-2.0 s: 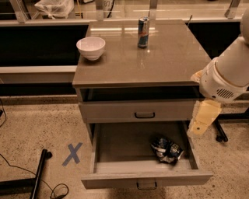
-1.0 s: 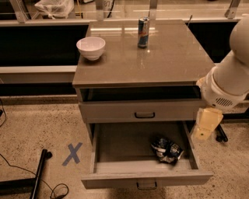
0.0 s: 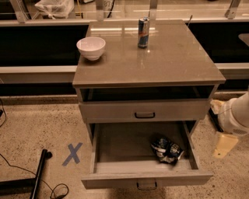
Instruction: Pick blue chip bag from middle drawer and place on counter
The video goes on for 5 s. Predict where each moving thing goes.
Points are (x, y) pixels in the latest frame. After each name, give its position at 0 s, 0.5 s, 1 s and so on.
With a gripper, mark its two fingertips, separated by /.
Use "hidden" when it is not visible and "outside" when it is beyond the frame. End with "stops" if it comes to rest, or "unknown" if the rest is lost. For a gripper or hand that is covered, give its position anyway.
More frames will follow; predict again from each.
blue chip bag: (167, 150) (167, 150) (167, 150) (167, 150) (167, 150) (167, 150) (167, 150) (167, 151) (166, 153) (165, 155) (163, 158)
robot gripper with yellow fingers: (210, 102)/(217, 157) (203, 117)/(209, 169) (200, 120)/(203, 168) (194, 123)/(196, 168) (186, 127)/(186, 168) (178, 132)/(176, 170) (175, 134)/(173, 170) (173, 140)/(173, 171) (172, 144)/(172, 170) (171, 148)/(172, 170) (170, 152)/(172, 170)

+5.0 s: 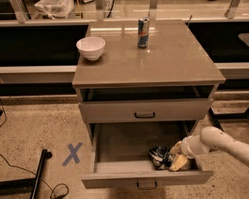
blue chip bag: (163, 158) (163, 158) (163, 157) (163, 157) (163, 157) (163, 157) (163, 157) (163, 157) (163, 156) (161, 153) (160, 152)
robot gripper with yellow fingers: (170, 152)/(172, 170) (170, 152)/(172, 170) (170, 152)/(172, 169) (171, 148)/(171, 169) (174, 138)/(171, 169) (176, 135)/(171, 168) (173, 138)/(170, 167) (173, 137)/(169, 167) (172, 140)/(169, 165) (170, 145)/(168, 161) (169, 148)/(168, 156)

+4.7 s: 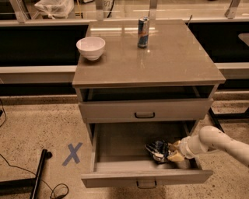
blue chip bag: (160, 151) (159, 153) (160, 154) (164, 154) (173, 141) (179, 119) (182, 95) (185, 78) (186, 70) (180, 65) (174, 57)
robot gripper with yellow fingers: (169, 147)/(168, 158) (169, 149)/(168, 155) (170, 148)/(170, 153) (175, 144)/(175, 149) (182, 129)/(183, 134) (187, 105)/(188, 110) (188, 77)/(190, 83) (190, 59)/(193, 65) (192, 52)/(195, 58) (188, 47)/(190, 53) (185, 40)/(186, 47)

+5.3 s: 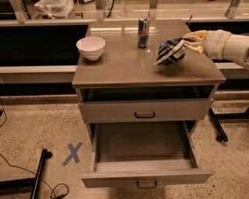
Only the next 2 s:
blue chip bag: (171, 52) (174, 50) (175, 55) (179, 58) (179, 58)
robot gripper with yellow fingers: (182, 37)/(183, 43) (187, 37)/(187, 42) (189, 38)/(187, 43) (205, 19)/(195, 55) (228, 1)/(204, 59)

